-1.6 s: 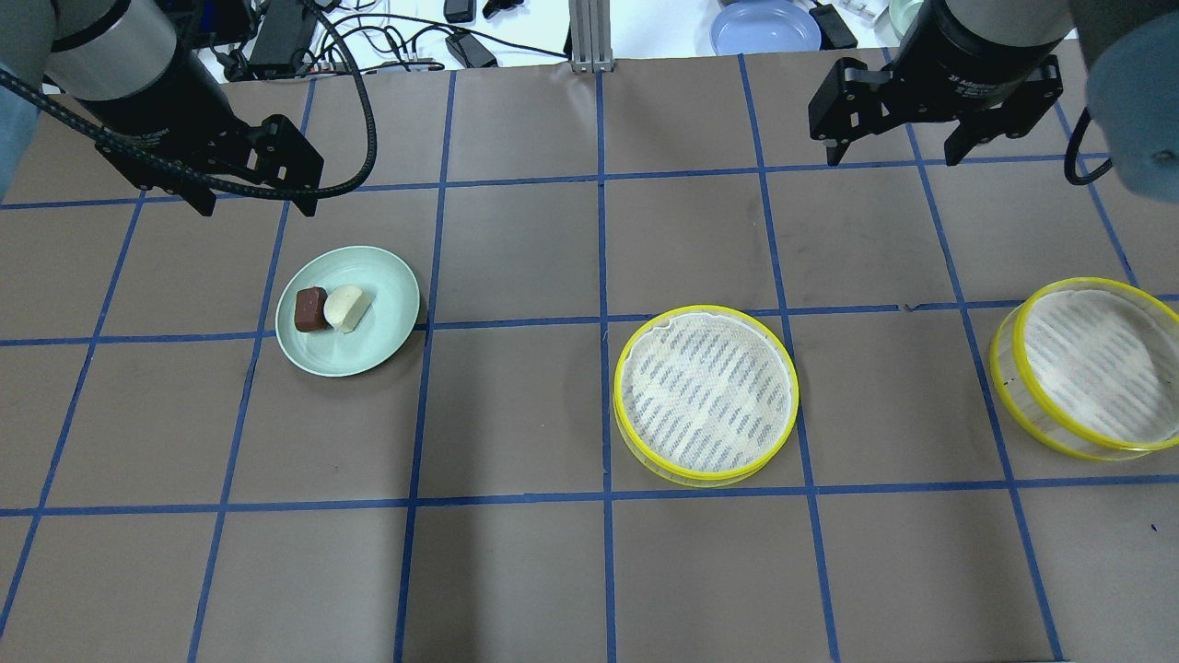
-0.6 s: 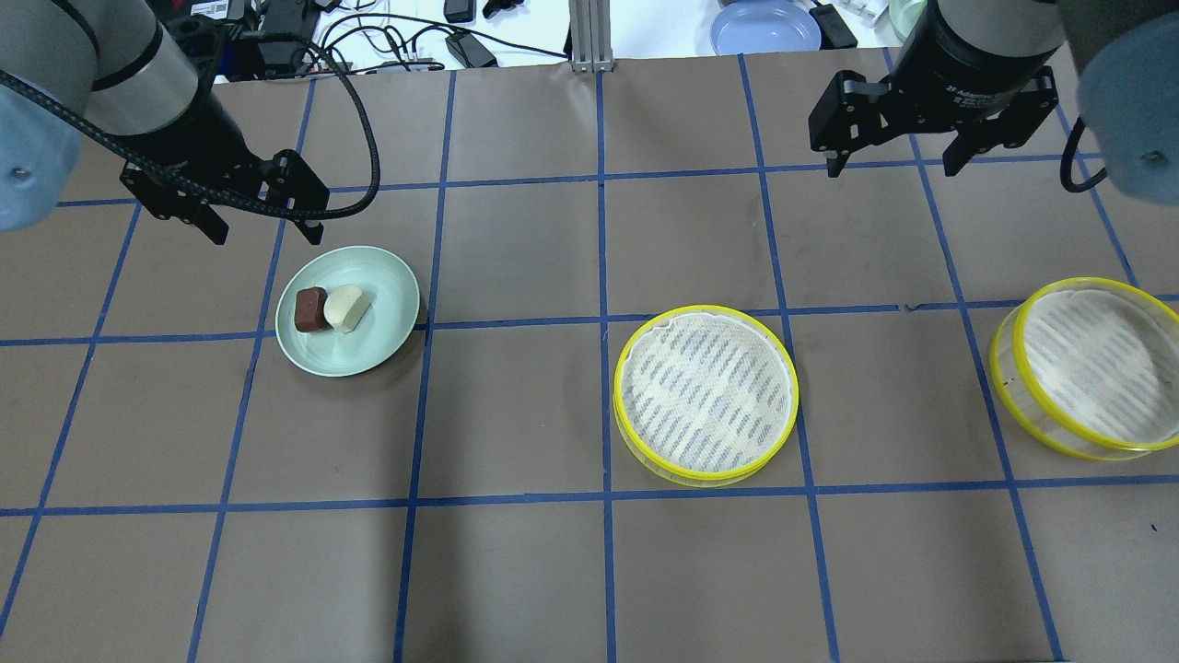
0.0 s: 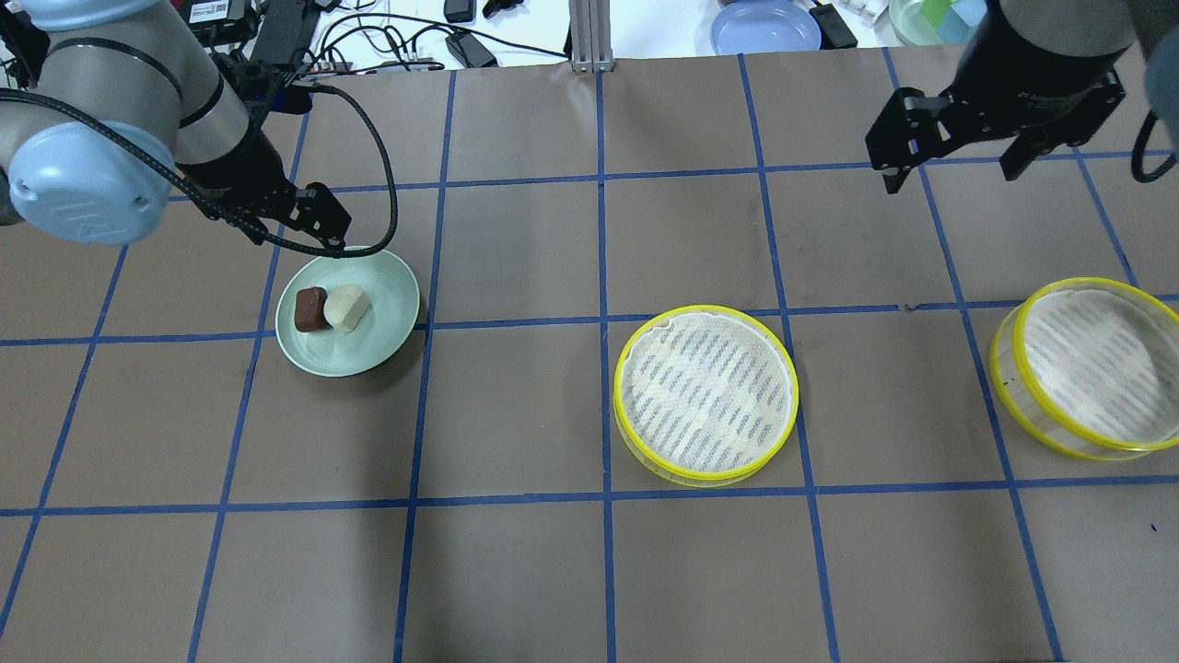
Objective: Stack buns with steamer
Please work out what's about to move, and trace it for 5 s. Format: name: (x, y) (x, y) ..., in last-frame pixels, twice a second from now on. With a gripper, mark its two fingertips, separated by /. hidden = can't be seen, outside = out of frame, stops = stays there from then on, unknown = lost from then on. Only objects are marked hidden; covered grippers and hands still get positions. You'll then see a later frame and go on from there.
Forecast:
white bun: (346, 308) (346, 308) (346, 308) (346, 309) (346, 318) (421, 301) (496, 283) (600, 301) (677, 343) (658, 364) (641, 383)
yellow-rimmed steamer tray: (1091, 368) (1091, 368) (1091, 368) (1091, 368) (1091, 368) (1096, 364) (1101, 359) (1085, 340) (1044, 320) (997, 324) (946, 329)
robot's left gripper: (267, 241)/(338, 253) (301, 246)/(360, 265) (324, 262)/(376, 283) (339, 281)/(381, 301) (347, 301)/(362, 309) (368, 276)/(372, 277) (460, 251)/(465, 251) (606, 278)/(611, 277) (677, 337)/(681, 336) (641, 370)/(646, 369) (623, 367)/(672, 355)
robot's right gripper: (893, 187)/(1001, 174) (1092, 229)/outside outside outside outside outside outside outside (1152, 310)/(1161, 309) (1103, 319)/(1112, 319) (1065, 322)/(1074, 322)

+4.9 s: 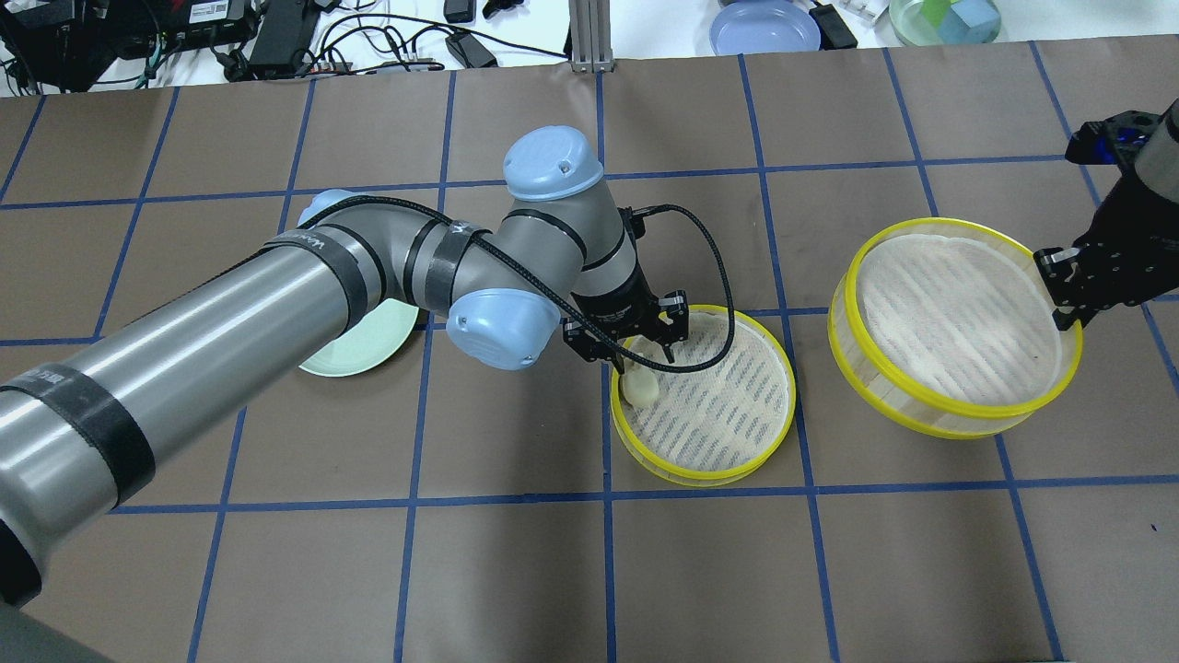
brown bun: hidden hidden (311, 309) (311, 309) (311, 309) (311, 309) (312, 310) (316, 310) (320, 286) (431, 258) (580, 296)
yellow-rimmed steamer tray: (954, 328) (875, 336) (796, 344) (744, 358) (713, 370) stops
robot's left gripper: (626, 368)/(668, 358) (614, 344)/(683, 323) (477, 271)/(547, 255) (299, 244)/(370, 244) (264, 272)/(329, 276) (280, 293)/(341, 296) (293, 308)/(345, 310) (315, 315)/(330, 315) (319, 286)/(326, 286) (425, 251)/(432, 249) (597, 293)/(604, 291)
robot's right gripper: (1068, 322)/(1077, 322) (1007, 327)/(1016, 327) (903, 342)/(912, 342) (836, 357)/(844, 357) (811, 368)/(818, 368) (807, 372)/(815, 372) (807, 374)/(815, 374) (806, 375)/(817, 375) (778, 314)/(853, 312) (779, 173)/(881, 173) (783, 164)/(889, 164)

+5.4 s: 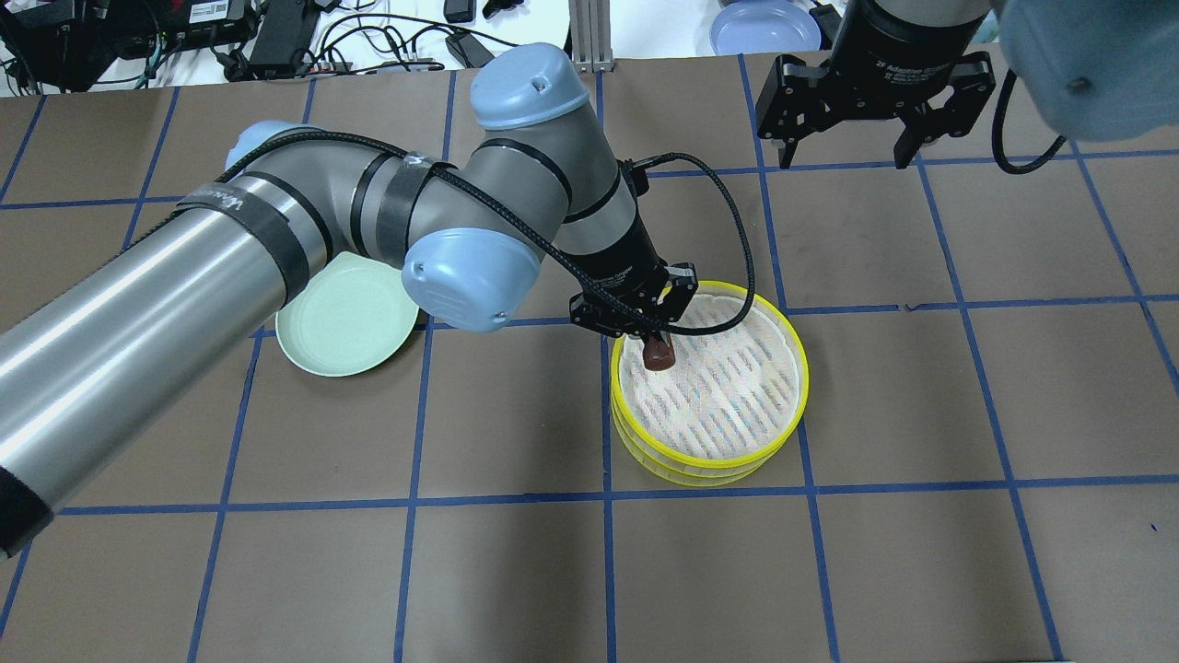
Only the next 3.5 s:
brown bun: (658, 350) (665, 368) (672, 386) stops
robot's left gripper: (653, 346)/(661, 343) (635, 373)/(679, 361) (590, 350)/(666, 332) (469, 250)/(548, 234) (302, 199)/(391, 191) (221, 189)/(318, 180) (217, 199)/(315, 190) (221, 201)/(317, 191)

